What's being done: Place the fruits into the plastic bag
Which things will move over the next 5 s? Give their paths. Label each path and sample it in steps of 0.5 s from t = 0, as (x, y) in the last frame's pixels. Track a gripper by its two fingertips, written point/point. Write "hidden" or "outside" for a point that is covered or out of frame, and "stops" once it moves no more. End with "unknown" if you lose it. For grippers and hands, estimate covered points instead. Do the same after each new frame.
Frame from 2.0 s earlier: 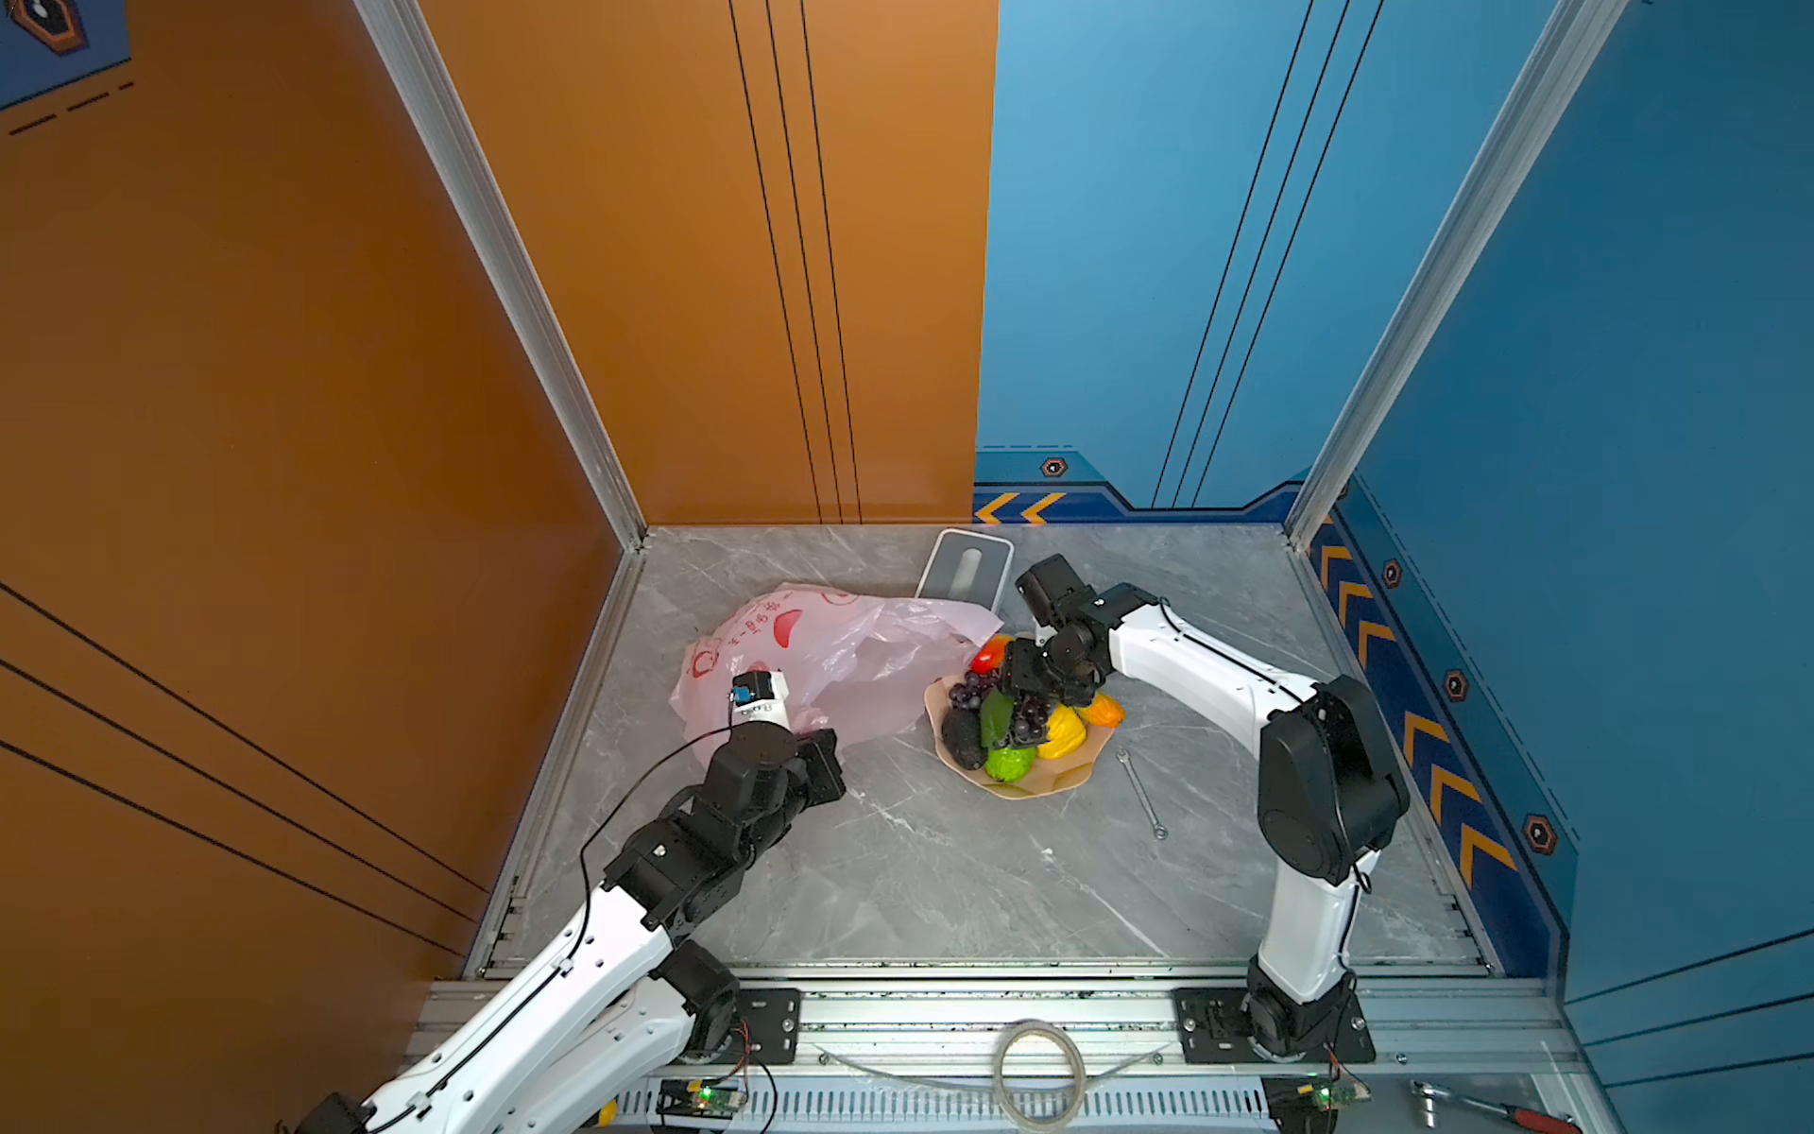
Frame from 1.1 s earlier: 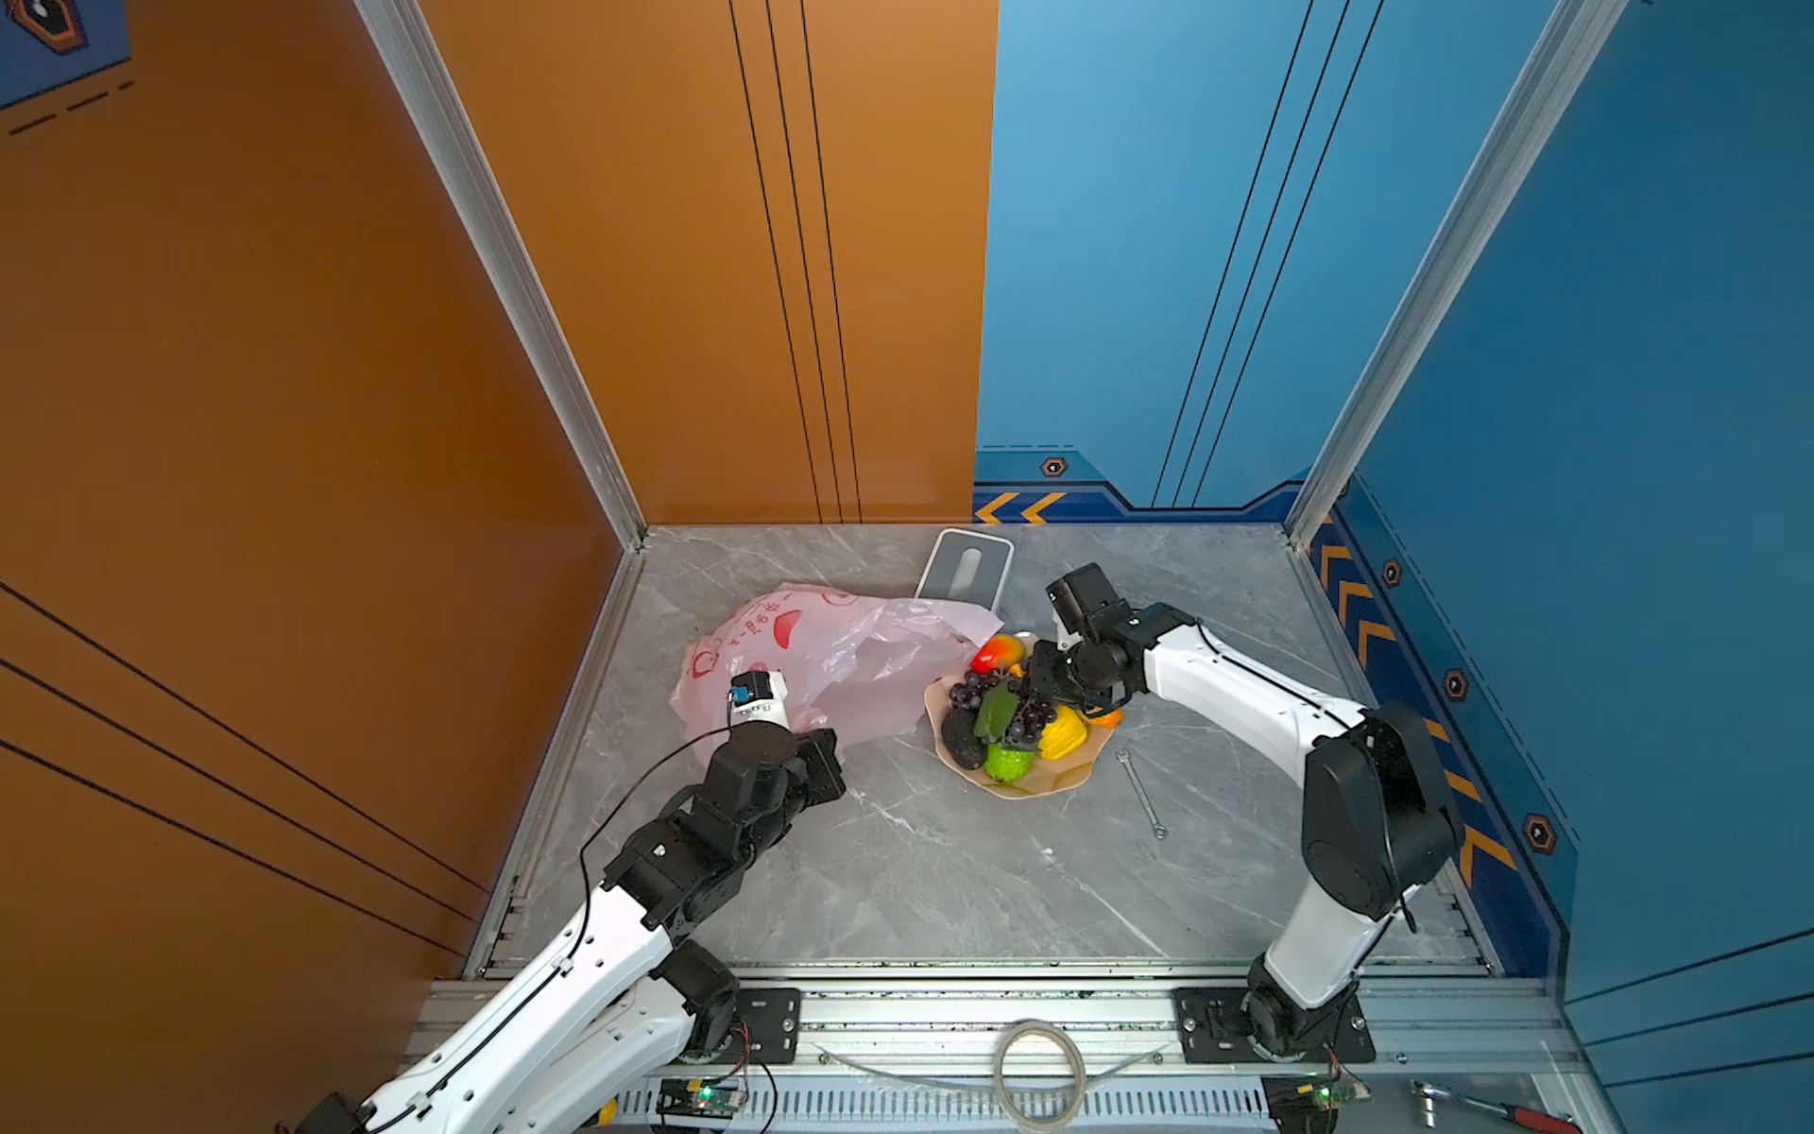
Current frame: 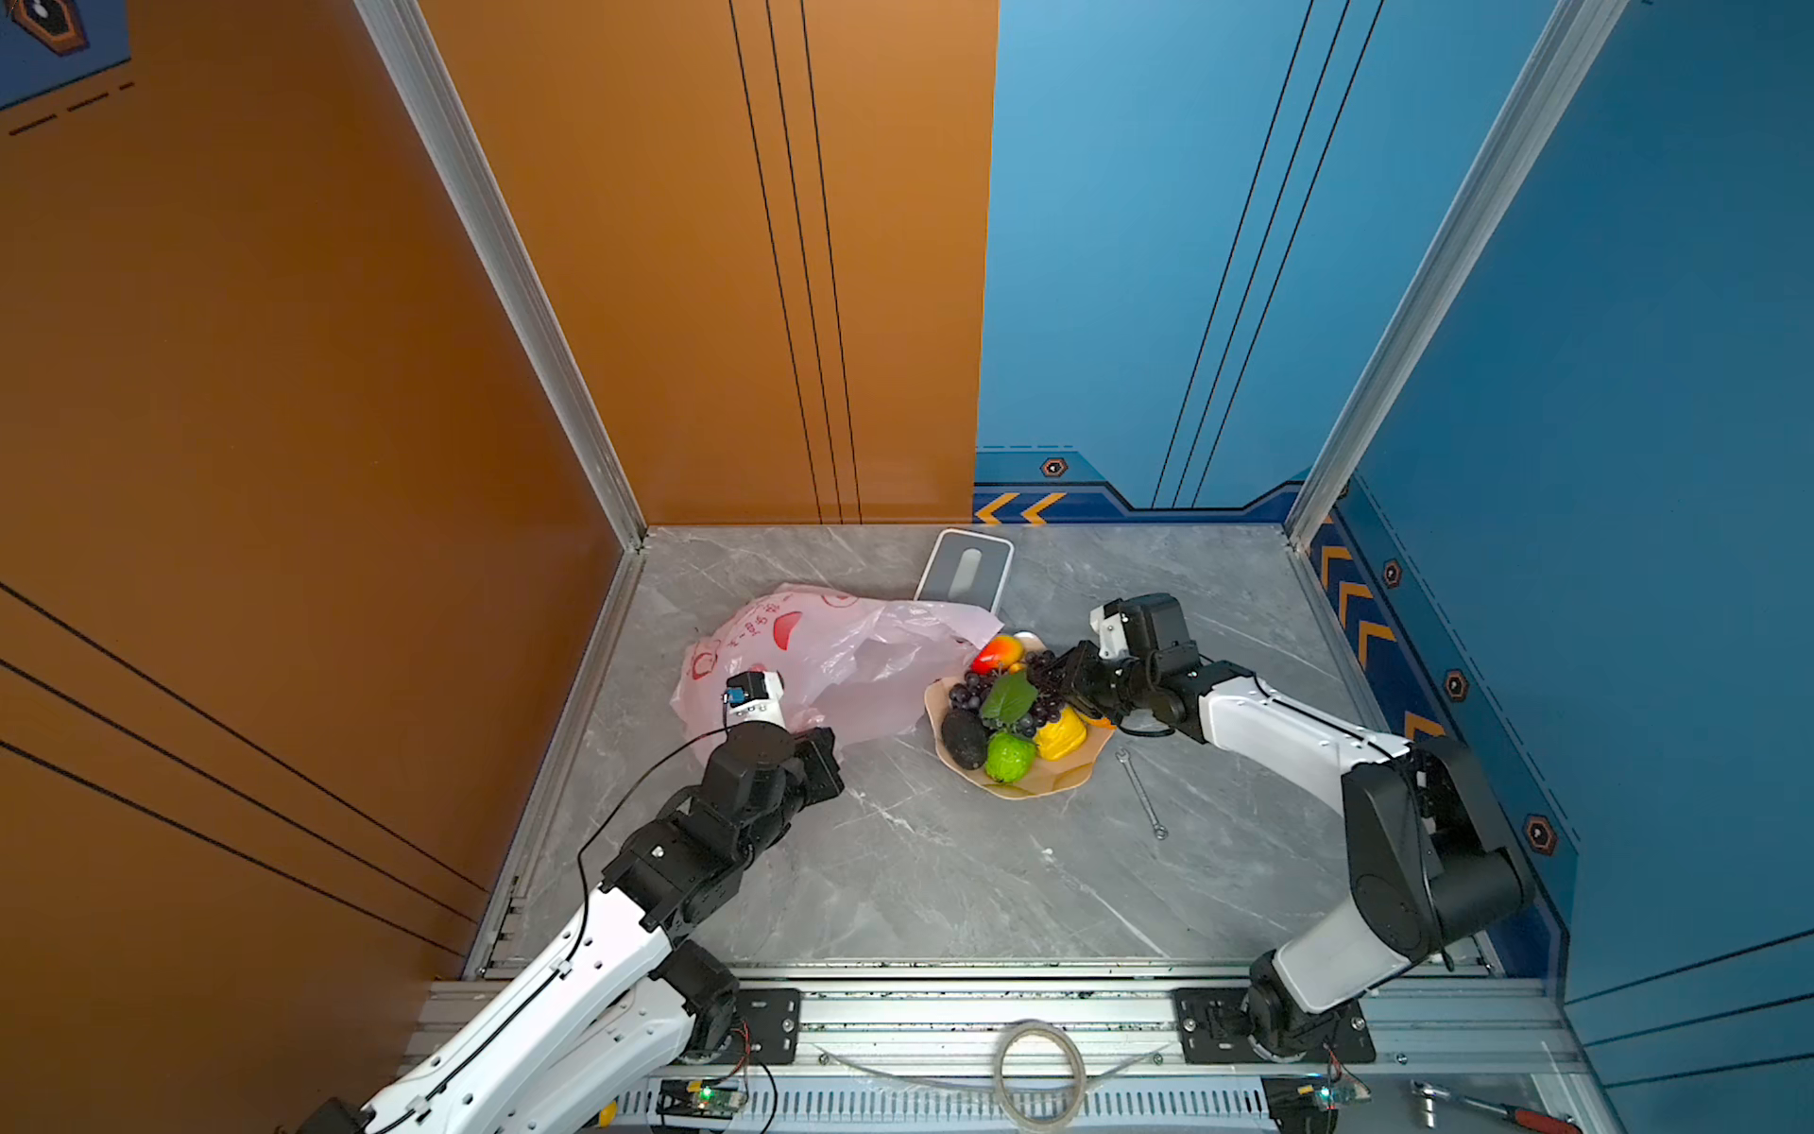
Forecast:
dark grape bunch with green leaf: (1026, 692) (1023, 683) (1040, 674) (1054, 651) (1062, 626) (1007, 628) (938, 638) (890, 655) (873, 661) (875, 681) (878, 704)
robot's right gripper: (1037, 677)/(1049, 687) (1039, 664)/(1047, 671) (1051, 653)/(1056, 660) (1075, 627)/(1079, 634) (1087, 596)/(1090, 604) (1048, 581)/(1049, 589) (953, 602)/(954, 610) (899, 624)/(901, 631) (882, 634)/(884, 642) (878, 649)/(881, 656) (881, 682)/(886, 688)

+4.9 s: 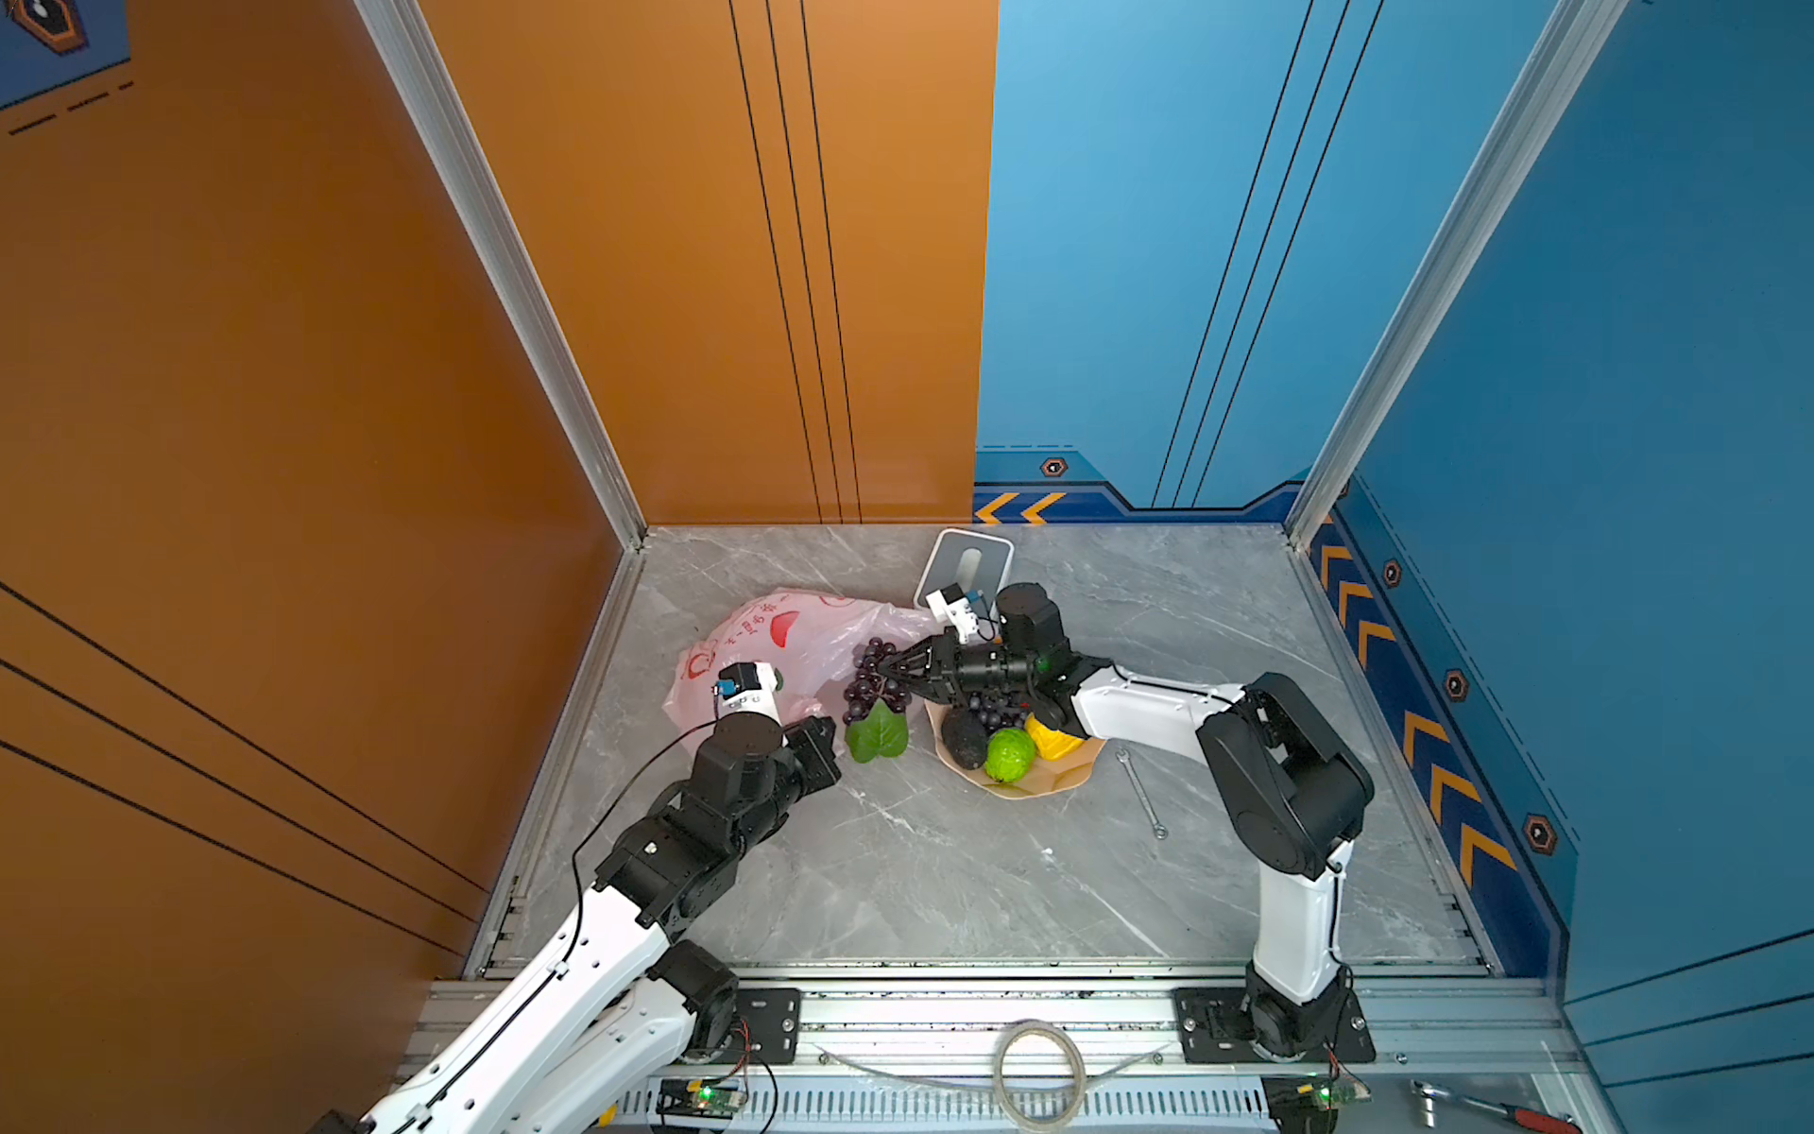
dark grape bunch with green leaf: (876, 697) (881, 723) (867, 712) (849, 705) (829, 696) (815, 692) (804, 689) stops
pink plastic bag: (811, 669) (804, 675) (799, 689) (799, 684) (790, 690) stops
robot's left gripper: (831, 722)/(832, 722) (838, 726)/(839, 726) (867, 769)/(867, 769) (864, 731)/(865, 731) (859, 717)/(859, 716) (864, 725)/(864, 725) (848, 720)/(849, 720) (835, 732)/(835, 732) (799, 743)/(799, 743) (792, 751)/(793, 751) (787, 751)/(787, 751)
robot's right gripper: (880, 671)/(884, 677) (878, 693)/(884, 698) (867, 674)/(873, 682) (857, 675)/(864, 682) (812, 684)/(820, 690) (799, 662)/(810, 672) (777, 650)/(811, 677) (792, 673)/(842, 696) (810, 681)/(867, 694) (832, 728)/(895, 722) (836, 701)/(902, 684)

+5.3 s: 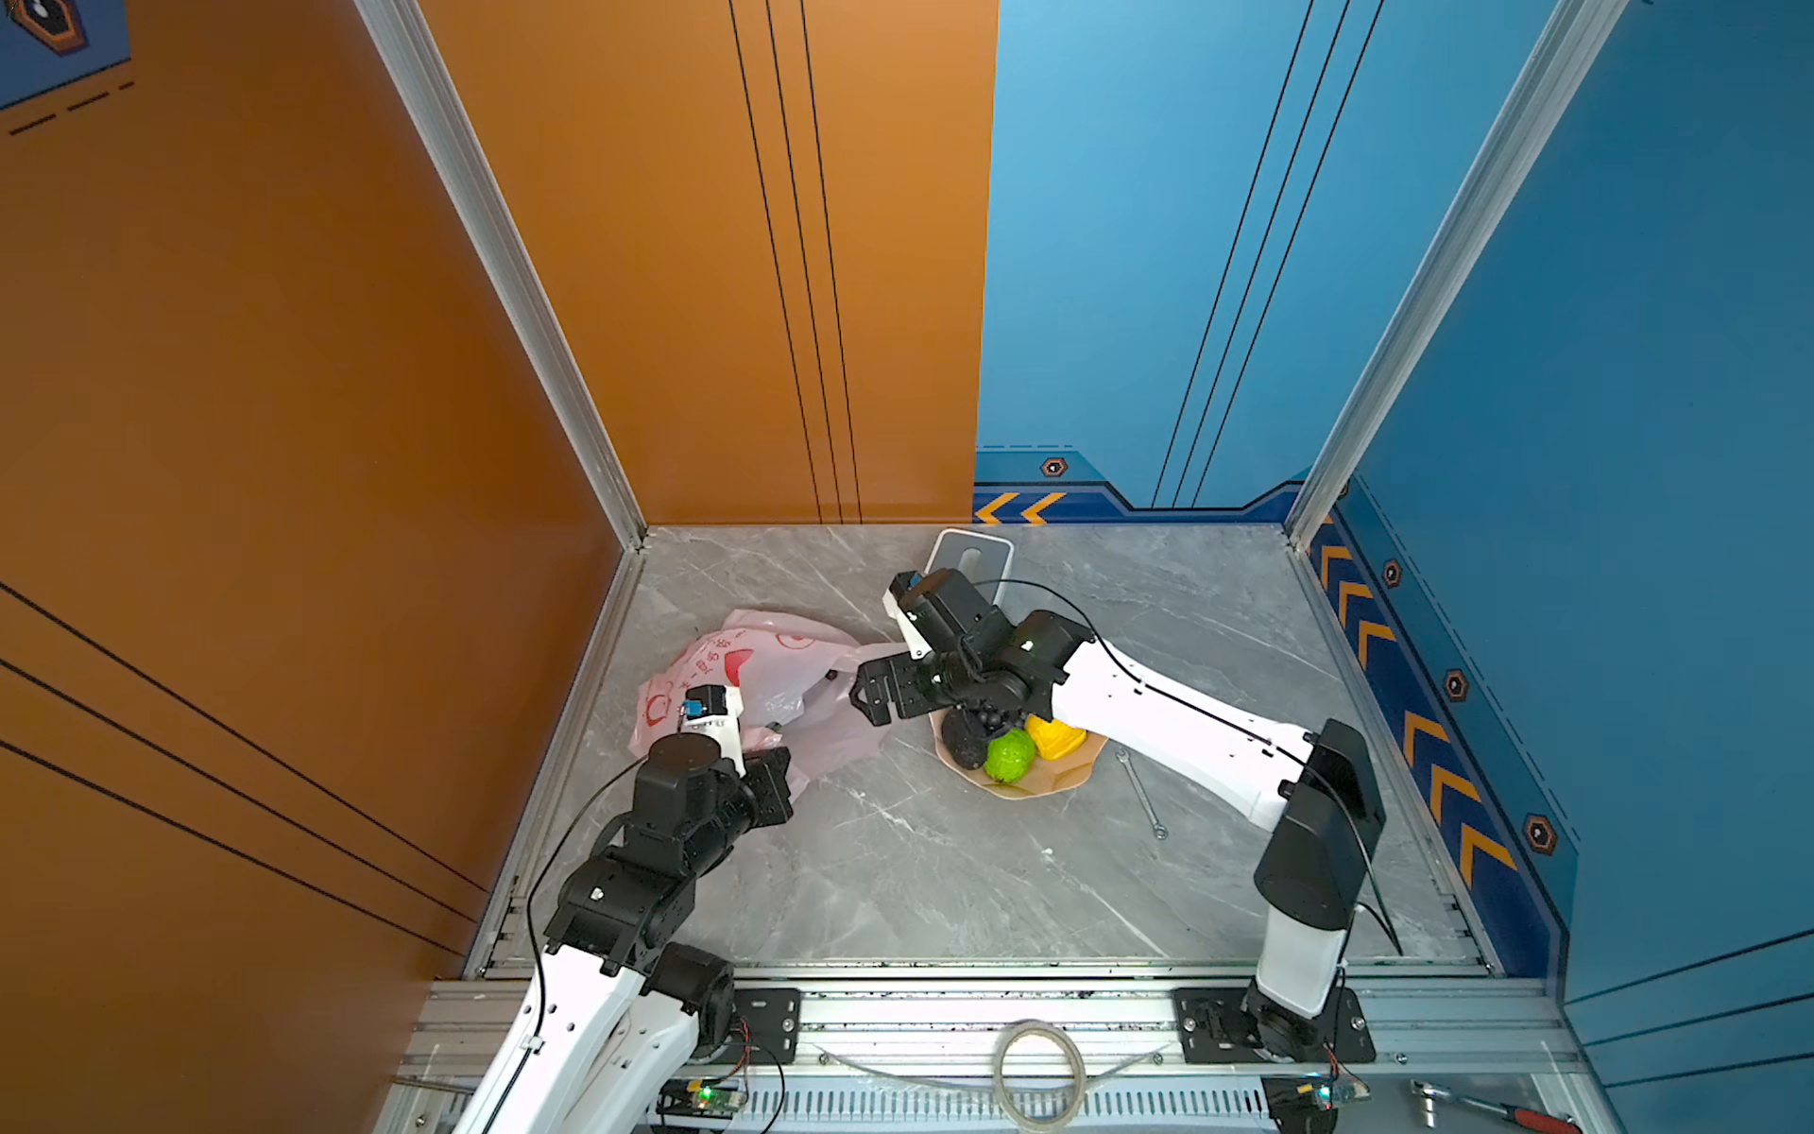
robot's right gripper: (856, 696)/(924, 678) (1002, 630)/(1073, 632) (1032, 656)/(1106, 657) (1003, 690)/(1072, 687) (972, 684)/(1035, 685) (1003, 661)/(1067, 663) (1066, 680)/(1127, 681) (1063, 697)/(1118, 693) (1065, 697)/(1111, 693) stops

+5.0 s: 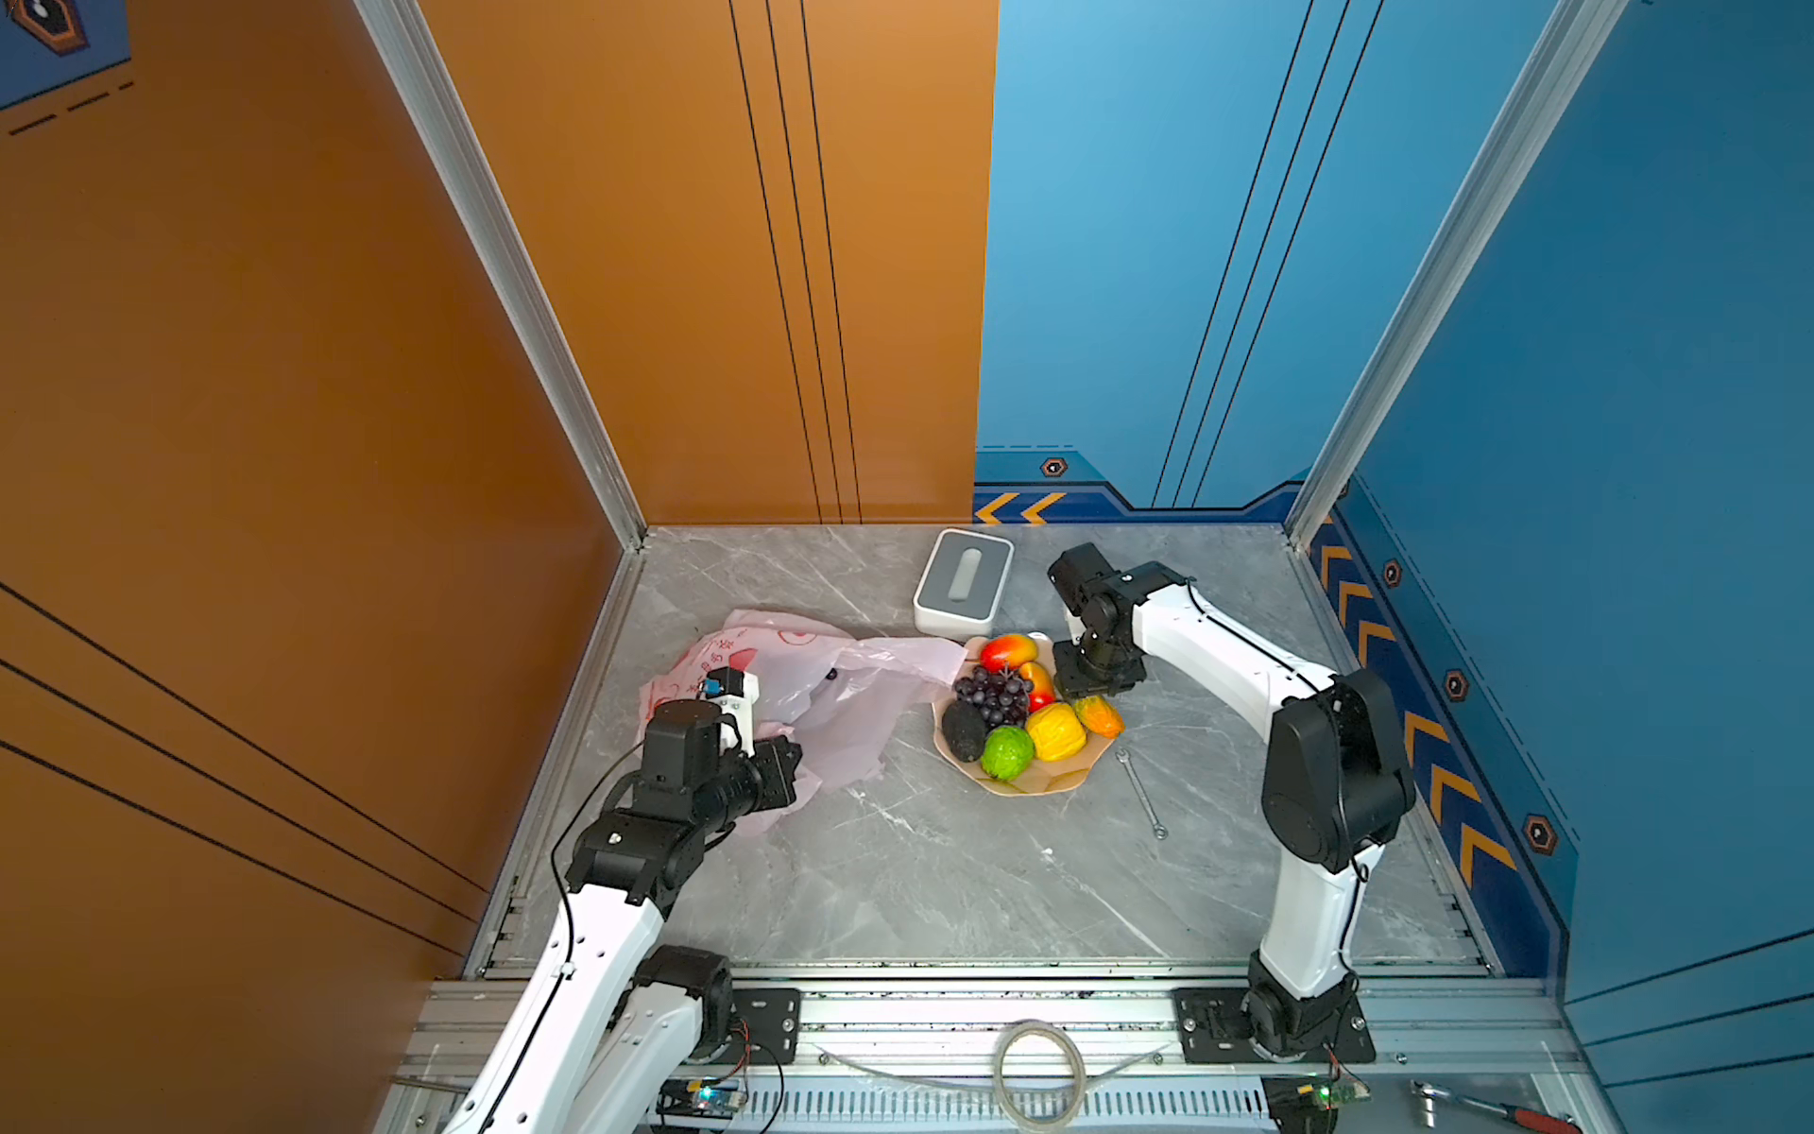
orange and green papaya: (1094, 709) (1094, 709) (1093, 713) (1091, 717) (1091, 717) (1091, 717) (1084, 701) (1042, 657) (938, 661) (856, 726) (839, 720)
robot's right gripper: (1072, 692)/(1098, 688) (1068, 683)/(1097, 679) (1067, 698)/(1099, 693) (1061, 703)/(1102, 693) (1069, 703)/(1089, 697) (1069, 699)/(1088, 694) (1067, 676)/(1085, 672) (1033, 630)/(1049, 632) (931, 631)/(942, 638) (846, 698)/(857, 705) (830, 689)/(841, 697)

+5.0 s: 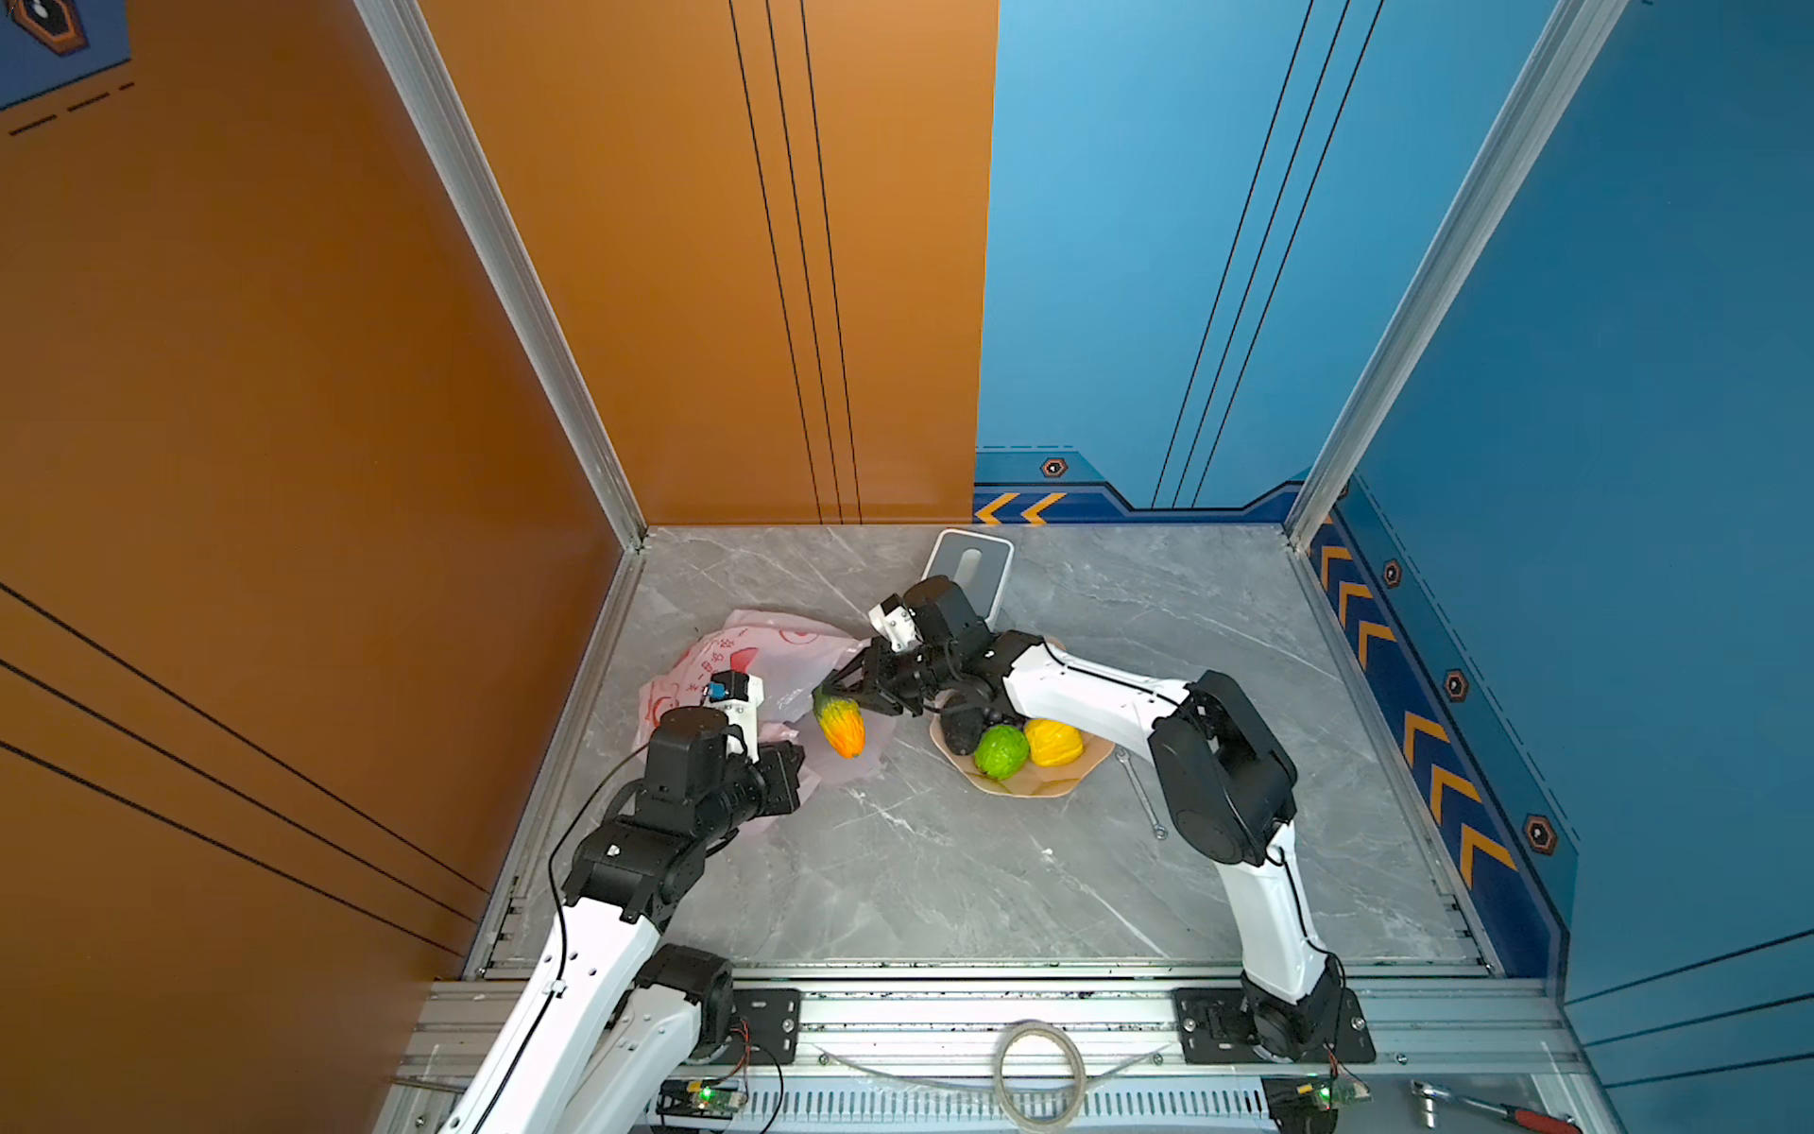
orange and green papaya: (839, 720) (833, 706) (819, 707) (803, 714) (790, 719) stops
robot's left gripper: (803, 752)/(803, 752) (808, 755)/(808, 755) (810, 757)/(810, 757) (811, 760)/(812, 760) (812, 761)/(812, 761) (809, 762)/(810, 762) (810, 762)/(810, 762) (811, 768)/(811, 768) (809, 768)/(809, 768) (818, 778)/(818, 778) (820, 784)/(821, 784)
robot's right gripper: (830, 689)/(841, 697) (826, 667)/(838, 675) (808, 660)/(820, 667) (787, 675)/(797, 681) (759, 678)/(769, 684) (754, 697)/(775, 705) (764, 709)/(800, 716) (798, 700)/(841, 700) (858, 696)/(909, 690) (979, 739)/(1057, 724) (1067, 745)/(1146, 715)

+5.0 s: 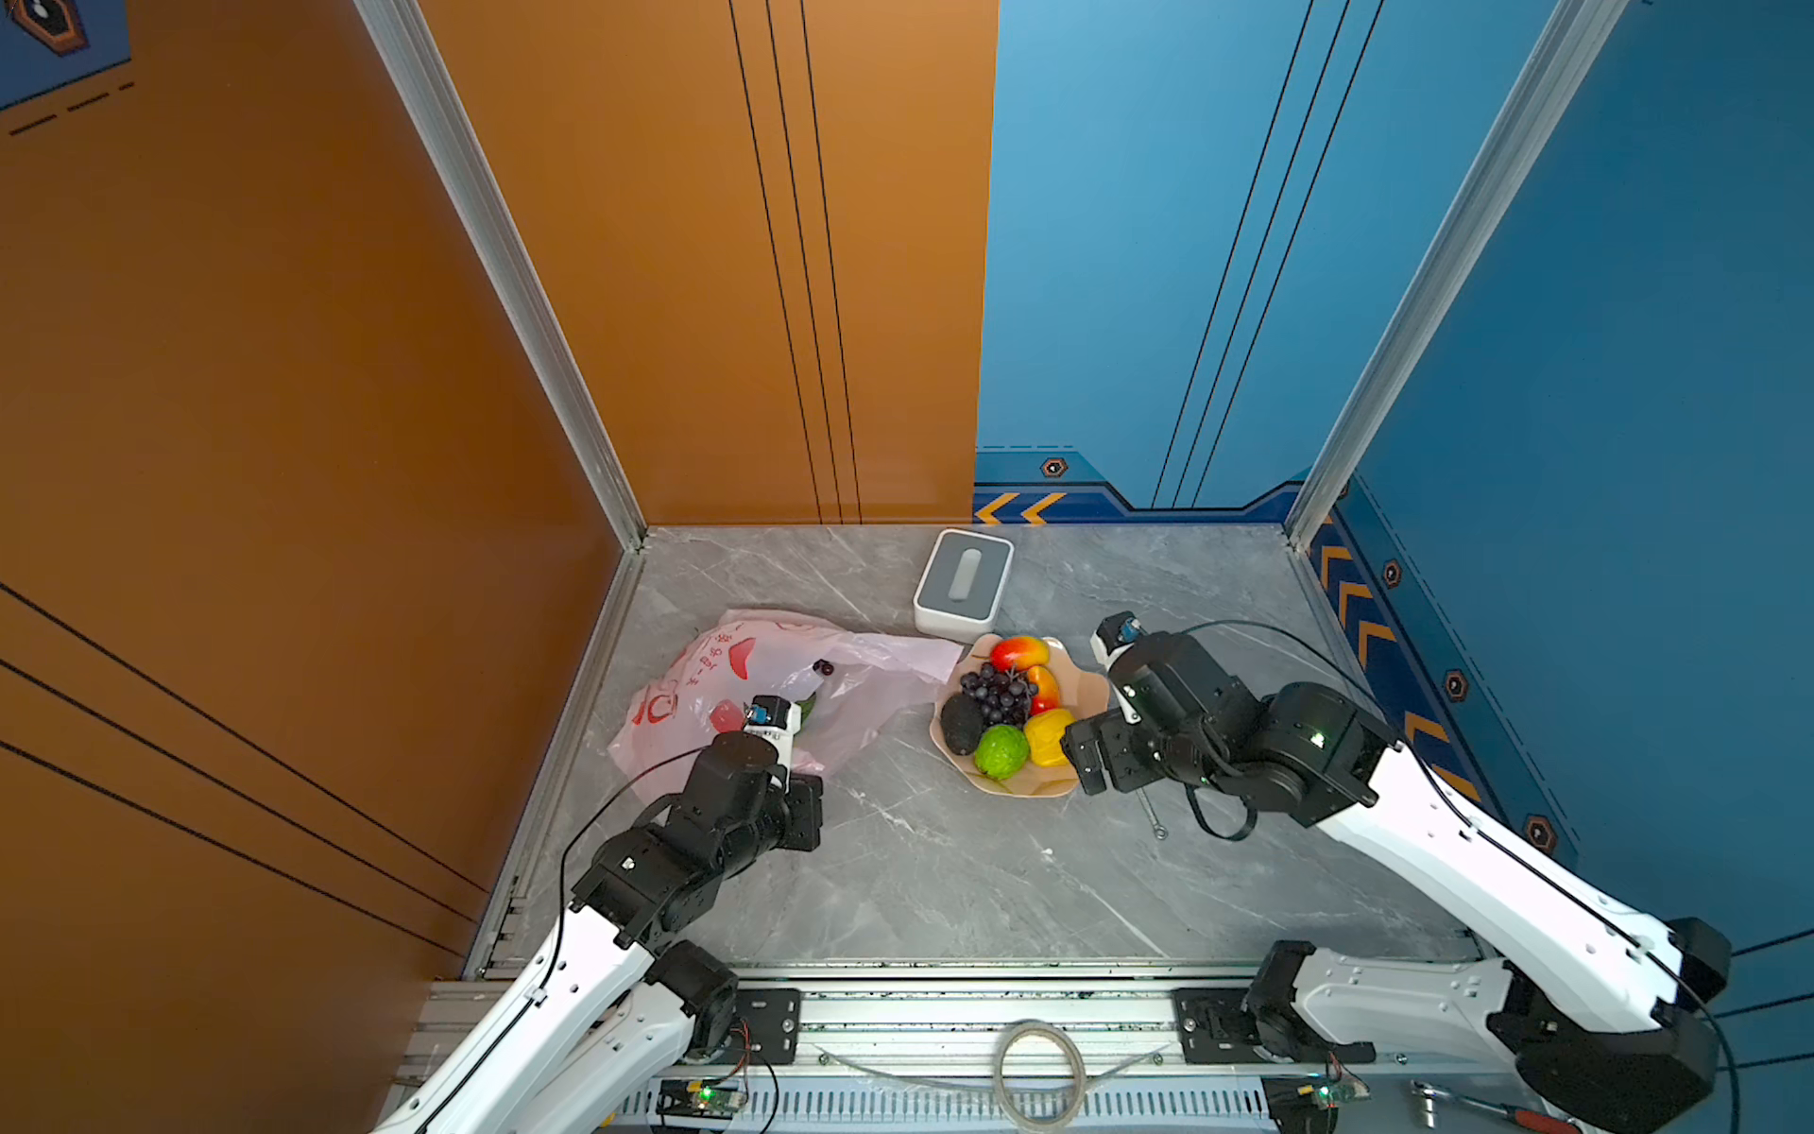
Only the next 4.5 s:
robot's right gripper: (1067, 745)/(1146, 715) (1038, 755)/(1106, 721) (1035, 754)/(1102, 732) (1029, 745)/(1087, 736) (1037, 746)/(1087, 740) (1036, 750)/(1087, 743) (1039, 750)/(1084, 744) (1043, 750)/(1081, 744) (1044, 742)/(1080, 737) (1047, 726)/(1083, 722)

